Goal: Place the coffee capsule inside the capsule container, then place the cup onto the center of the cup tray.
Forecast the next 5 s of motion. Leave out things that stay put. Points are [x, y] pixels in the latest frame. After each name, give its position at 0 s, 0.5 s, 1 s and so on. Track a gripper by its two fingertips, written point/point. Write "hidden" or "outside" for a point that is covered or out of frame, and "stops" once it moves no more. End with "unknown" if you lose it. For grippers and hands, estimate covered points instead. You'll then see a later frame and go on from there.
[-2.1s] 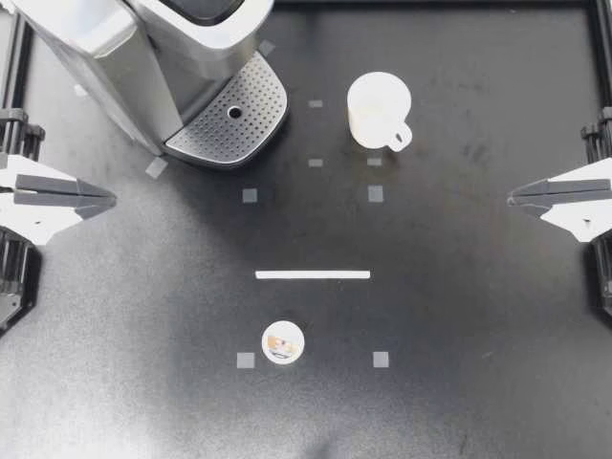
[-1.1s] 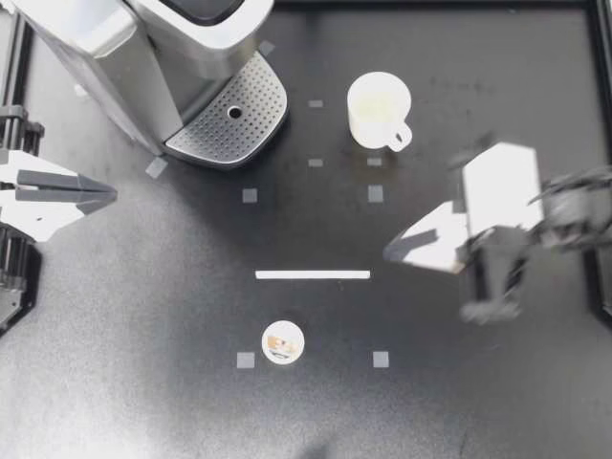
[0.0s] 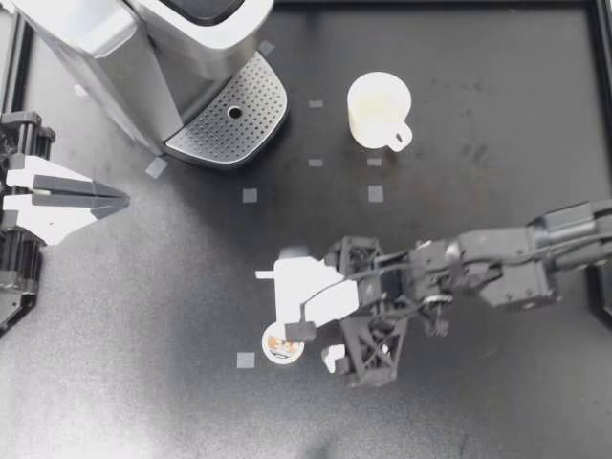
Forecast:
coffee capsule: [283, 342] [283, 342] [283, 342] [283, 342] [283, 342] [283, 342] [285, 341] [322, 318] [355, 285] [388, 252] [393, 244]
robot's left gripper: [124, 199]/[123, 203] [123, 199]/[123, 203] [122, 199]/[121, 202] [122, 199]/[122, 203] [122, 199]/[121, 203] [121, 199]/[121, 203] [131, 203]/[131, 206] [196, 151]/[196, 155] [206, 128]/[206, 131] [235, 97]/[236, 100] [242, 97]/[242, 99]
robot's right gripper: [324, 365]/[319, 294] [306, 376]/[300, 305] [301, 375]/[296, 305] [294, 376]/[289, 306] [284, 378]/[279, 308] [283, 370]/[279, 316] [283, 364]/[281, 319] [322, 336]/[327, 291] [362, 301]/[365, 257] [392, 272]/[396, 228] [401, 264]/[404, 219]

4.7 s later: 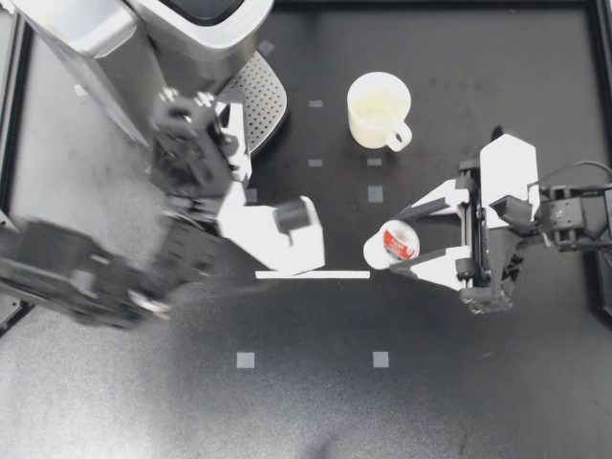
coffee capsule: [391, 245] [395, 244] [395, 244] [395, 244] [395, 244] [393, 242] [391, 241] [390, 240] [386, 239] [372, 145] [328, 50]
coffee machine lid: [201, 13] [201, 13] [201, 13] [201, 13] [193, 6] [192, 5] [189, 4] [184, 2] [173, 1] [166, 0] [166, 0]
robot's left gripper: [242, 99]/[243, 102] [241, 96]/[242, 98] [238, 77]/[239, 78] [228, 52]/[228, 54] [219, 34]/[219, 35] outside outside outside outside outside outside
robot's right gripper: [397, 264]/[400, 220] [402, 264]/[404, 219] [401, 263]/[403, 218] [401, 263]/[403, 218] [402, 263]/[404, 218] [400, 263]/[403, 218] [399, 261]/[401, 216] [397, 260]/[399, 215] [396, 259]/[399, 214] [384, 192]/[390, 142] [335, 74]/[352, 20]

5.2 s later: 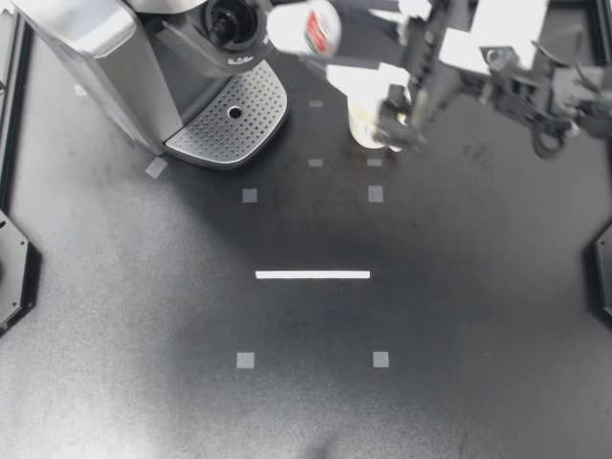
coffee capsule: [303, 28] [265, 13] [253, 14] [249, 17] [245, 19] [246, 20] [235, 20] [235, 20] [235, 20] [235, 20] [220, 11]
coffee machine lid: [166, 0] [166, 0] [166, 0] [166, 0] [166, 0] [166, 0] [166, 0] [166, 0] [166, 0] [166, 0] [180, 3]
robot's right gripper: [309, 51]/outside [269, 32]/outside [257, 35]/outside [249, 37]/outside [247, 41]/outside [238, 50]/outside [229, 55]/outside [265, 64]/outside [368, 91]/[386, 23] [420, 95]/[430, 55] [421, 95]/[430, 55]

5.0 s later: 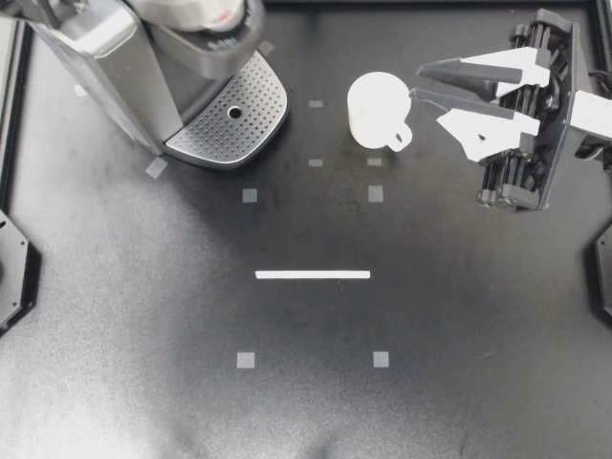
coffee machine lid: [180, 3] [192, 8] [194, 10] [197, 11] stops
robot's left gripper: outside outside outside outside outside/[228, 0] outside outside outside stops
robot's right gripper: [421, 95]/[430, 55] [421, 94]/[431, 55] [421, 94]/[430, 55] [421, 101]/[430, 62] [435, 102]/[445, 63] [416, 75]/[427, 40] [420, 88]/[433, 62] [401, 133]/[432, 89] [398, 143]/[430, 99] [396, 142]/[430, 102] [392, 148]/[426, 109]

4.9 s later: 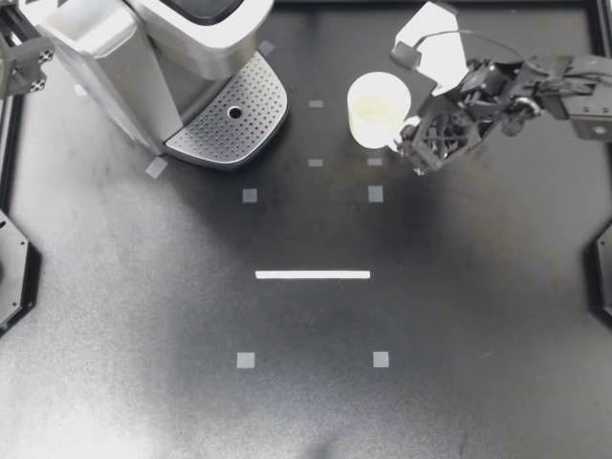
white mug: [379, 111] [379, 111] [379, 109] [361, 108] [326, 106] [266, 102] [253, 101] [246, 100] [239, 99] stops
robot's left gripper: outside outside outside outside outside outside outside outside/[83, 2] [78, 2]/[80, 5] [73, 4]/[75, 6] outside
robot's right gripper: [393, 147]/[428, 108] [395, 150]/[423, 118] [400, 136]/[410, 125] [394, 124]/[403, 114] [340, 134]/[346, 123] [292, 124]/[297, 112] [282, 125]/[287, 113] [275, 121]/[280, 109] [266, 121]/[273, 106] [256, 133]/[276, 89] [270, 137]/[290, 92]

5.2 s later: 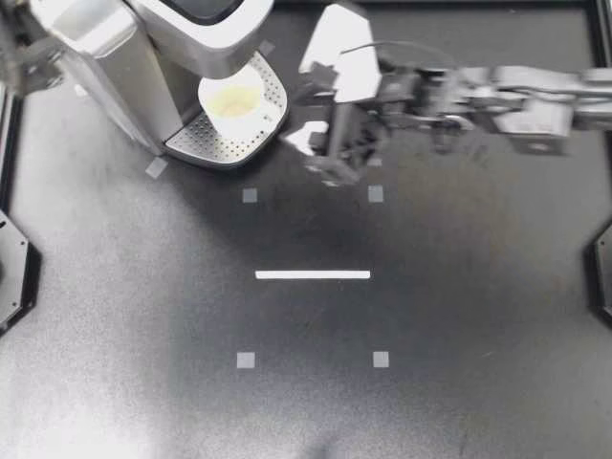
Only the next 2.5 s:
robot's right gripper: [282, 141]/[303, 94] [316, 136]/[338, 86] [323, 140]/[344, 90] stops

